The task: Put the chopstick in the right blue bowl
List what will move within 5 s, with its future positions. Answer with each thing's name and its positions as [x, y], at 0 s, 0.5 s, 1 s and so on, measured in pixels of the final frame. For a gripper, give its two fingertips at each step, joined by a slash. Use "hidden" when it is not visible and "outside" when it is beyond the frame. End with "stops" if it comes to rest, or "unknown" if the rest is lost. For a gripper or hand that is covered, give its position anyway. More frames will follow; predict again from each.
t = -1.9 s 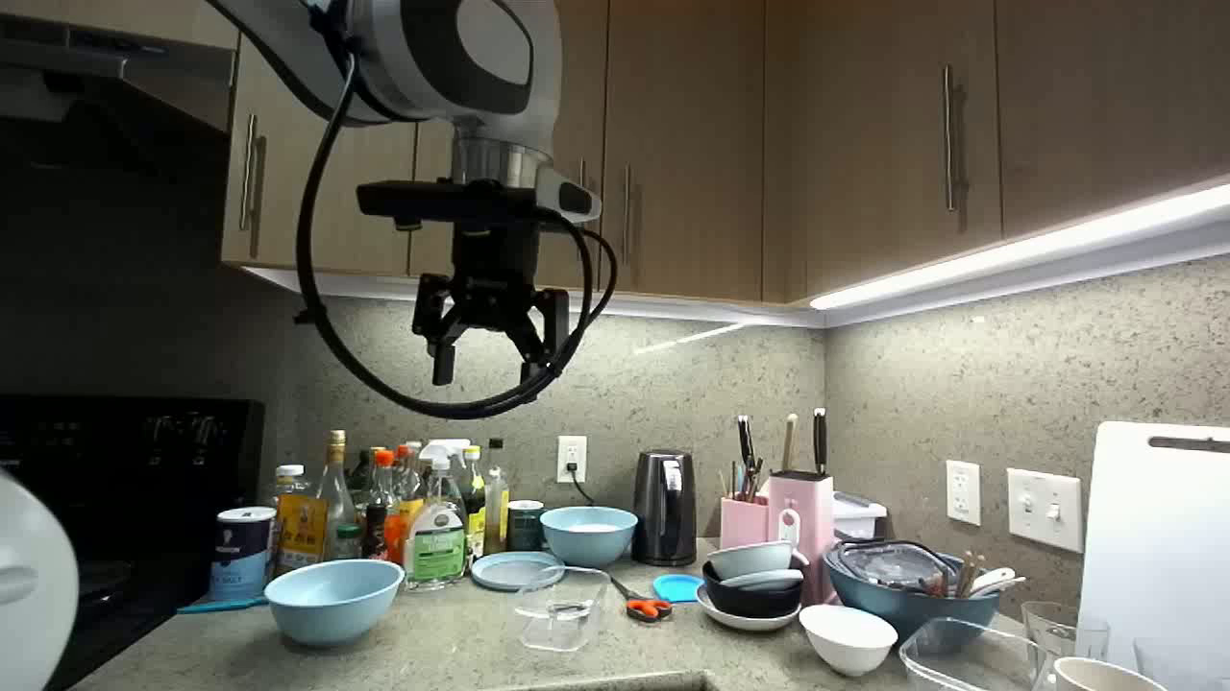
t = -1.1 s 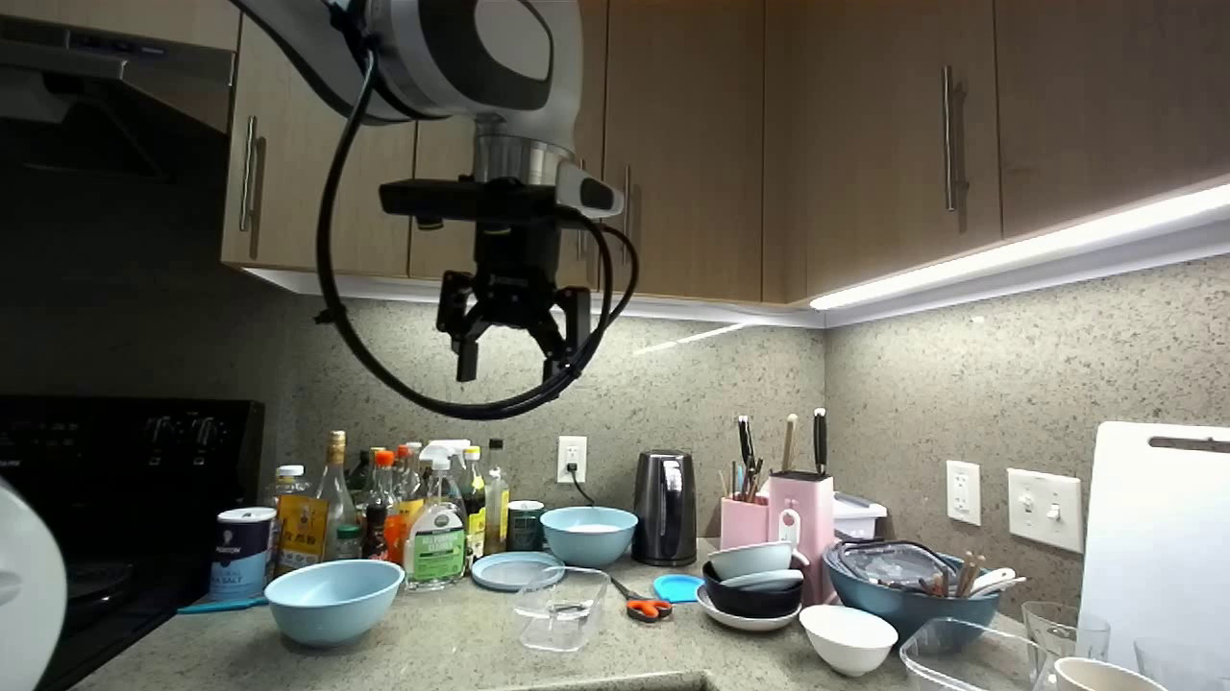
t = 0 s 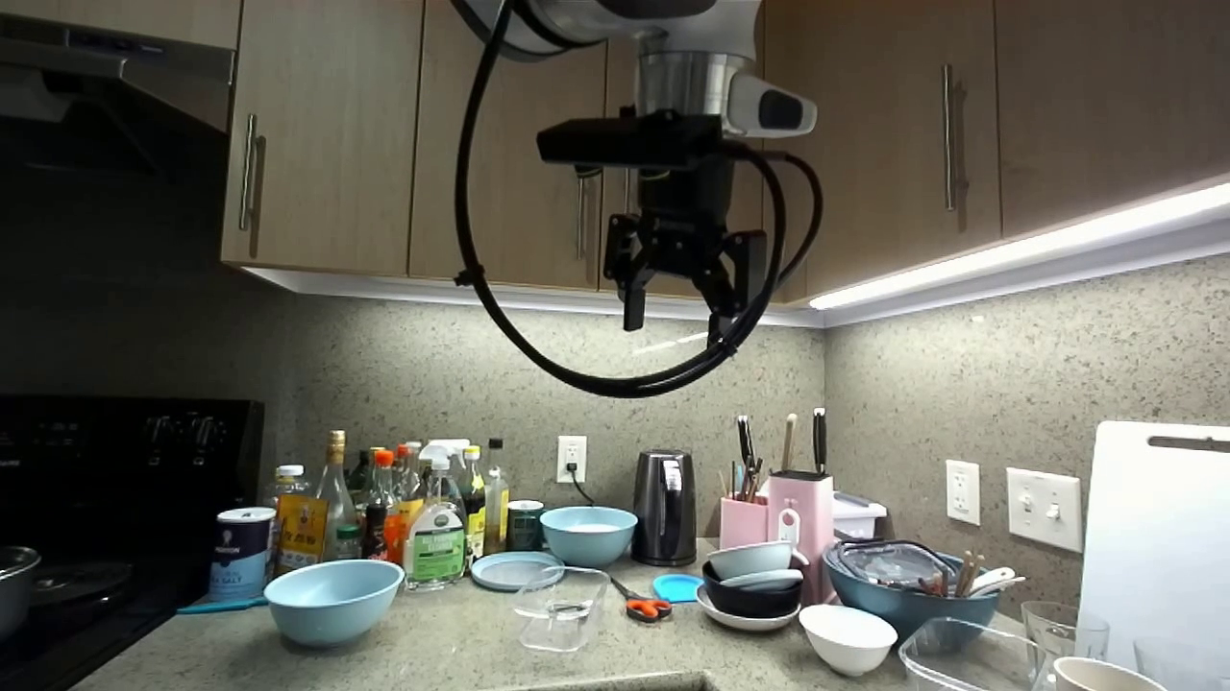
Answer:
gripper: [713, 358]/[637, 333] [739, 388]/[666, 367] [829, 423]/[755, 406] [825, 422]/[752, 405] [855, 481]/[780, 464] [905, 518]/[827, 496] [907, 513]/[829, 492] [923, 560]/[846, 539] [950, 584]/[874, 565] [959, 579]/[885, 558] [984, 575]/[911, 552]

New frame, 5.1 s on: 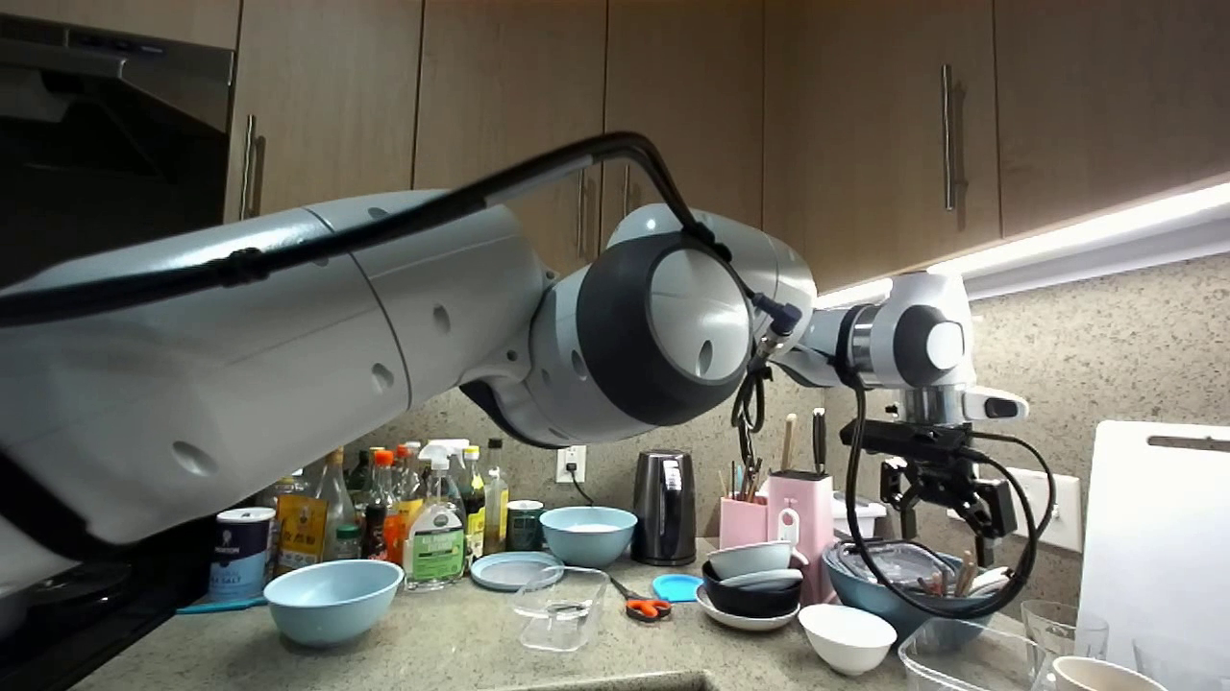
wooden chopstick: [947, 599] [947, 599] [947, 599] [947, 599] [947, 599] [947, 599] [947, 599] [948, 599] [949, 594] [947, 574] [945, 555]
wooden chopstick: [955, 599] [955, 599] [955, 599] [955, 599] [955, 599] [955, 599] [955, 599] [955, 599] [954, 594] [951, 575] [947, 556]
gripper: [984, 565]/[914, 541] [978, 550]/[918, 523] [990, 571]/[932, 541] [996, 585]/[946, 555] [985, 573]/[952, 553] [995, 577]/[941, 545] [1002, 575]/[947, 542] [998, 574]/[952, 546] [984, 571]/[965, 560] [969, 553]/[960, 547] [955, 526]/[950, 523]

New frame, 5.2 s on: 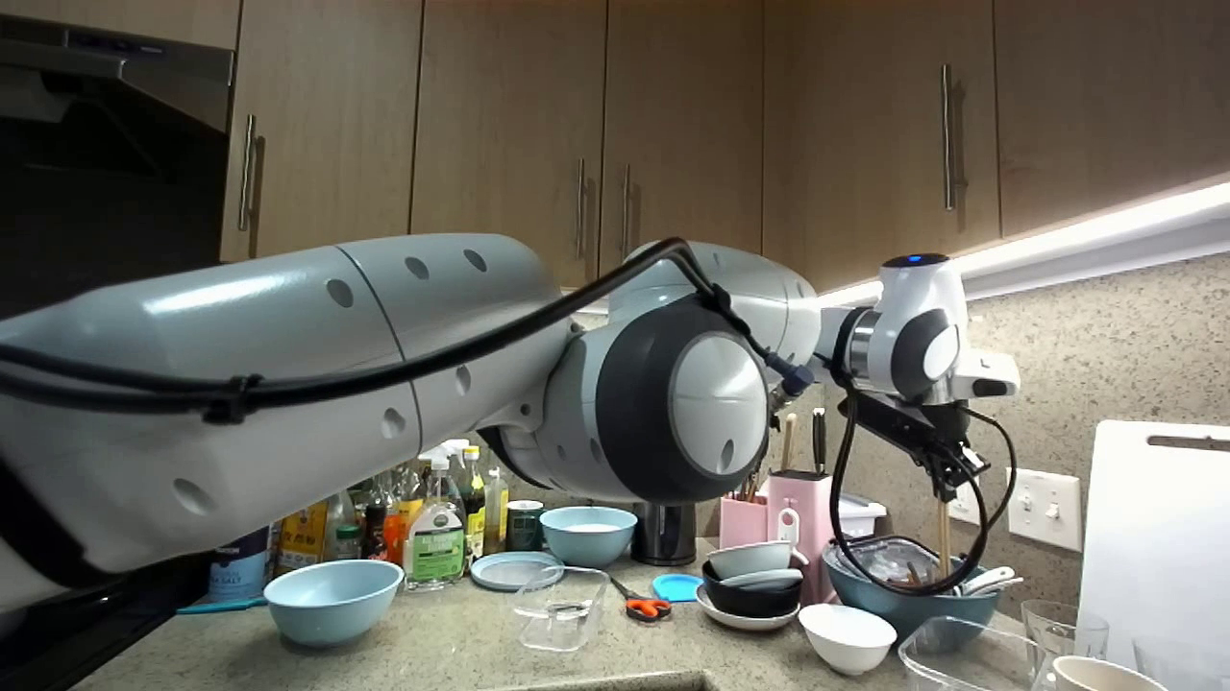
wooden chopstick: [944, 547] [929, 523] [913, 500] [898, 483] [882, 482] [866, 480] [869, 480] [861, 489] [870, 486] stops
wooden chopstick: [946, 549] [930, 525] [915, 501] [900, 485] [884, 483] [868, 482] [869, 482] [863, 491] [872, 488] stops
gripper: [948, 500]/[945, 498] [958, 479]/[954, 476] [942, 450]/[939, 448] [897, 426]/[894, 424] [875, 425]/[872, 423] [870, 425]/[867, 423] [874, 422]/[871, 421] [866, 435]/[863, 433] [879, 431]/[876, 430] [884, 428]/[881, 427] [861, 430]/[858, 429]

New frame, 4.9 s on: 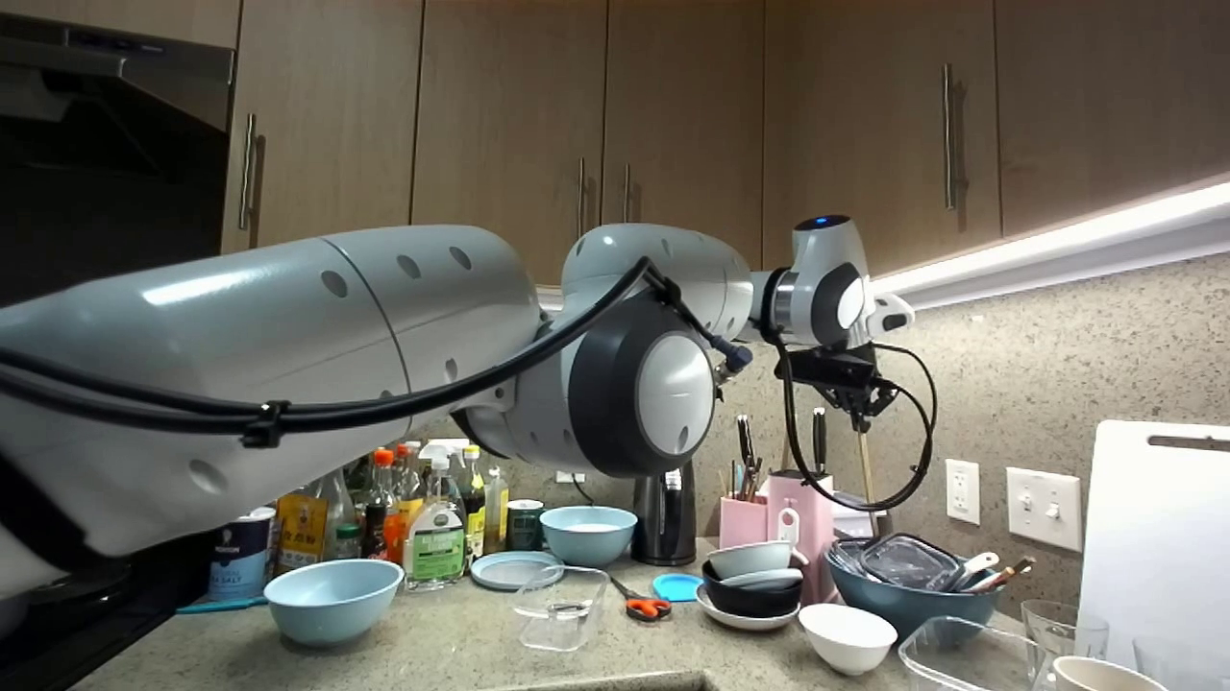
wooden chopstick: [869, 484] [876, 478] [882, 476] [848, 469] [822, 469] [840, 482] [872, 502] [862, 510] [836, 504] [809, 492] [775, 479]
wooden chopstick: [871, 486] [878, 480] [884, 478] [850, 471] [824, 471] [842, 484] [874, 504] [864, 512] [838, 506] [810, 494] [778, 481]
pink knife and utensil holder: [780, 534] [780, 534] [780, 534] [780, 534] [780, 534] [780, 534] [780, 534] [780, 534] [772, 532] [756, 529] [738, 526]
gripper: [865, 430]/[862, 429] [858, 424]/[854, 425] [864, 421]/[860, 422] [817, 425]/[814, 426] [778, 429]/[775, 431] [787, 437]/[785, 438] [836, 459]/[833, 460] [824, 470]/[821, 471] [798, 457]/[795, 459] [765, 451]/[762, 453] [729, 444]/[728, 446]

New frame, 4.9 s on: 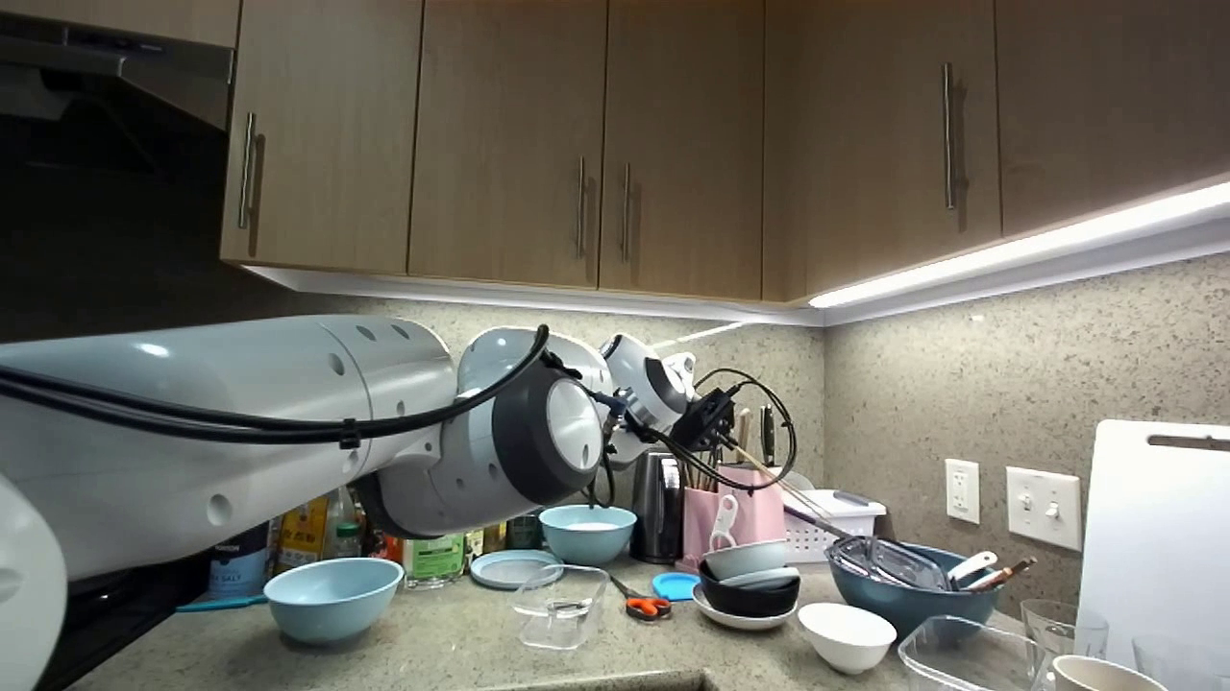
wooden chopstick: [778, 482] [767, 473] [755, 466] [744, 463] [746, 464] [706, 478] [667, 492] [630, 506] [622, 517] [601, 484] [593, 491]
wooden chopstick: [780, 484] [771, 475] [761, 468] [755, 467] [757, 468] [722, 502] [688, 535] [655, 568] [648, 593] stops
gripper: [734, 445]/[731, 447] [722, 443]/[720, 445] [709, 441]/[707, 443] [690, 440]/[689, 442] [690, 440]/[689, 442] [690, 440]/[689, 442] [658, 450]/[656, 453] [575, 489]/[574, 492] [569, 500]/[567, 502] [540, 476]/[539, 479] [498, 461]/[497, 464]

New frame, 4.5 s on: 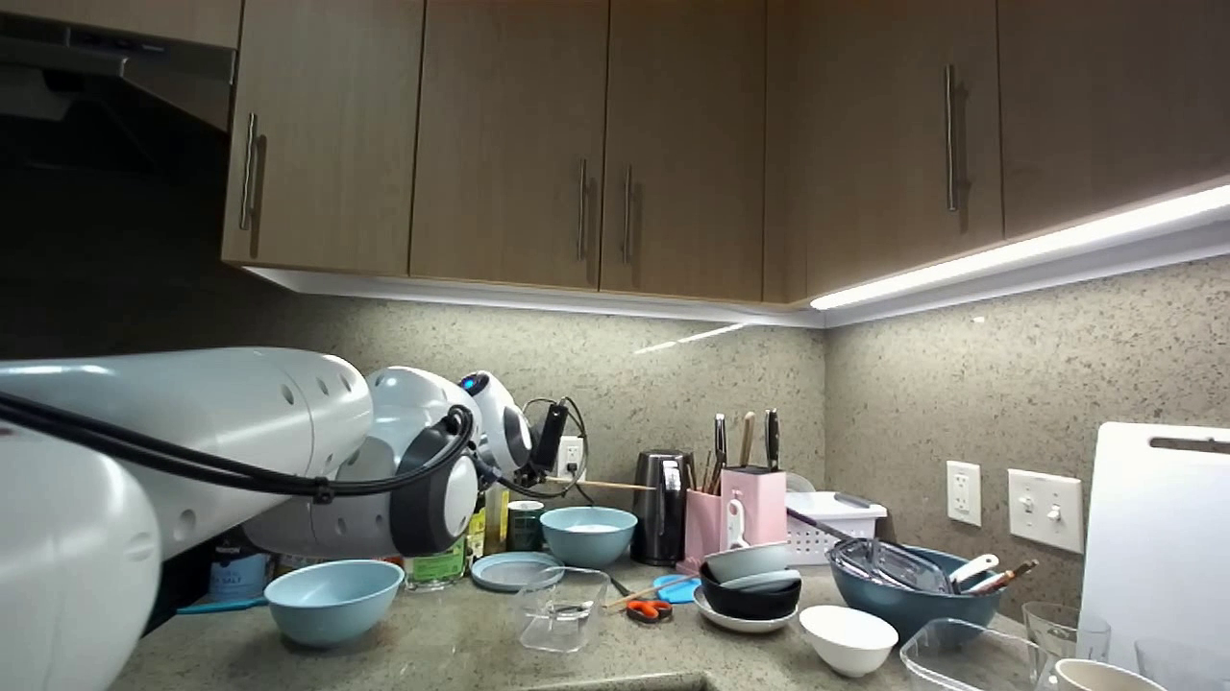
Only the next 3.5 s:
wooden chopstick: [602, 484] [594, 491] [586, 498] [583, 500] [583, 502] [574, 522] stops
gripper: [543, 478]/[542, 480] [499, 462]/[498, 464] [525, 467]/[524, 469] [549, 470]/[548, 472] [547, 474]/[543, 480] [557, 466]/[545, 487] [562, 456]/[547, 485] [563, 456]/[547, 485]

